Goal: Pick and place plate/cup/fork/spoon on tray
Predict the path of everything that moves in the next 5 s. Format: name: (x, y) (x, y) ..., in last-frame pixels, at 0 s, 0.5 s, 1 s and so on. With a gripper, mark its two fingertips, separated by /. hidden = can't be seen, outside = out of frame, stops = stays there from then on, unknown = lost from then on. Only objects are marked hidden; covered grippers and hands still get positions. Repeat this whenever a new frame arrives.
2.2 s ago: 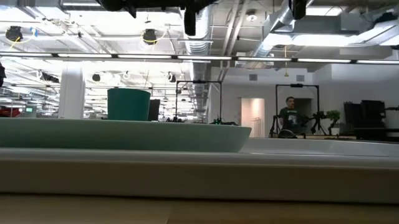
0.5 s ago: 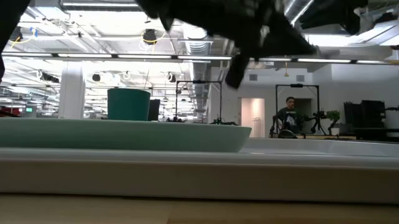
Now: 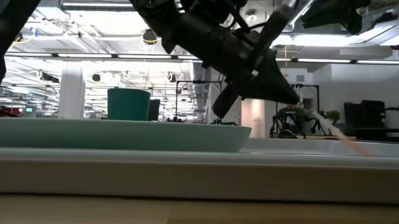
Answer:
metal fork with orange-tipped handle: (329, 127) (310, 129) (315, 136) (316, 140) (314, 142) (304, 147) (299, 149) stops
robot's left gripper: (298, 102)/(298, 102) (289, 111)/(289, 111) (298, 130)/(298, 130) (293, 136)/(294, 135) (292, 139)/(292, 139) (286, 144)/(292, 140) (282, 144)/(291, 138) (280, 137)/(287, 132) (277, 130)/(285, 125) (276, 74)/(281, 68) (273, 67)/(283, 55)

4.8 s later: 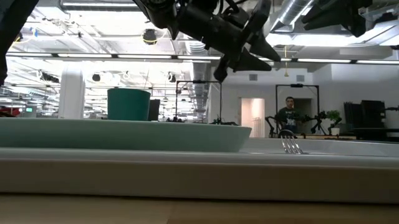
robot's left gripper: (272, 67)/(280, 59) (263, 41)/(273, 24) (237, 30)/(246, 16) (220, 27)/(227, 14) (210, 18)/(217, 5) outside outside outside outside outside outside
robot's right gripper: (303, 21)/(306, 29) (300, 24)/(304, 32) (295, 32)/(299, 39) (282, 70)/(288, 73) (279, 77)/(285, 80) (270, 88)/(276, 91) (256, 89)/(262, 92) (250, 69)/(255, 74) (258, 14)/(261, 22) (260, 10)/(262, 18) (261, 9)/(262, 17)

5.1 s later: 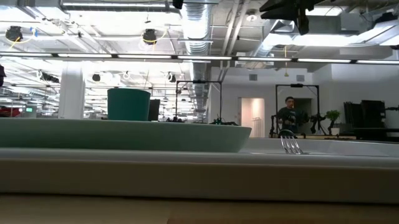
robot's left gripper: outside outside outside outside (214, 5)/outside (210, 13)/(217, 0) (205, 23)/(212, 11) (202, 41)/(210, 31) (198, 45)/(206, 37) stops
robot's right gripper: (261, 10)/(262, 17) (260, 9)/(262, 17) (255, 41)/(259, 46) (251, 55)/(256, 60) (244, 65)/(250, 70) (241, 74)/(250, 81) (239, 117)/(250, 122) (246, 117)/(256, 119) (269, 118)/(278, 119) (254, 130)/(260, 130) (254, 143)/(261, 142)

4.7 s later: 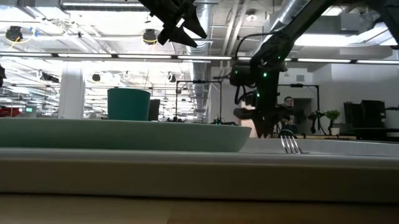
metal spoon with orange-tipped handle: hidden hidden hidden hidden hidden hidden hidden hidden hidden (204, 108) (214, 70)
robot's left gripper: (197, 46)/(206, 38) (195, 47)/(203, 40) (184, 42)/(192, 36) (183, 41)/(191, 34) (186, 39)/(194, 31) (188, 37)/(195, 28) (187, 37)/(194, 28) (187, 37)/(194, 28) (187, 37)/(194, 28) (190, 31)/(198, 20) outside
robot's right gripper: (259, 136)/(265, 135) (219, 135)/(224, 137) (219, 105)/(224, 107) (226, 95)/(231, 96) (212, 108)/(217, 109) (206, 129)/(214, 131) (203, 127)/(215, 128) (202, 144)/(213, 144) (209, 146)/(211, 146) (213, 127)/(213, 127) (227, 84)/(227, 84)

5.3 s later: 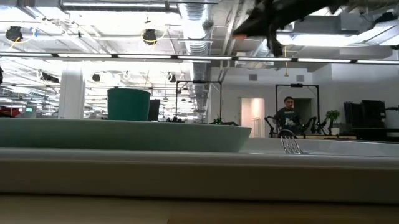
metal spoon with orange-tipped handle: (223, 31) (224, 16) (224, 1) (223, 2) (222, 3) (221, 10) (271, 46) (334, 89) (357, 111) (355, 119) (353, 128)
robot's left gripper: outside outside outside outside outside outside (255, 24)/(255, 24) (321, 60)/(321, 60) (332, 86)/(332, 86) (338, 104)/(338, 104) (334, 107)/(334, 107)
robot's right gripper: (233, 36)/(233, 36) outside outside outside/(232, 1) outside/(232, 1) outside/(256, 7) outside outside/(289, 7) (288, 2)/(289, 10) stops

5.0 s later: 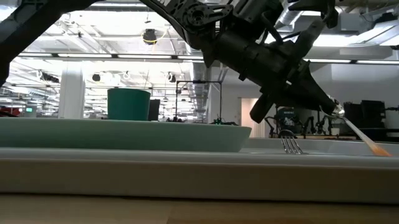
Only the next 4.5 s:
metal spoon with orange-tipped handle: (353, 128) (353, 128) (353, 128) (350, 130) (348, 132) (347, 135) (346, 138) (340, 145) (335, 150) (335, 150)
robot's left gripper: (334, 107)/(334, 107) (333, 108)/(333, 108) (334, 108)/(334, 108) (331, 111)/(331, 111) (327, 115)/(327, 115) (330, 124)/(330, 124) (328, 127)/(328, 127) (319, 135)/(329, 128) (313, 134)/(324, 127) (297, 69)/(304, 60)
robot's right gripper: (289, 1)/(290, 9) (289, 2)/(290, 10) (289, 3)/(290, 11) (289, 3)/(290, 11) (289, 3)/(291, 12) (290, 4)/(291, 13) (290, 4)/(291, 13) (290, 4)/(291, 13) (290, 5)/(291, 14) outside

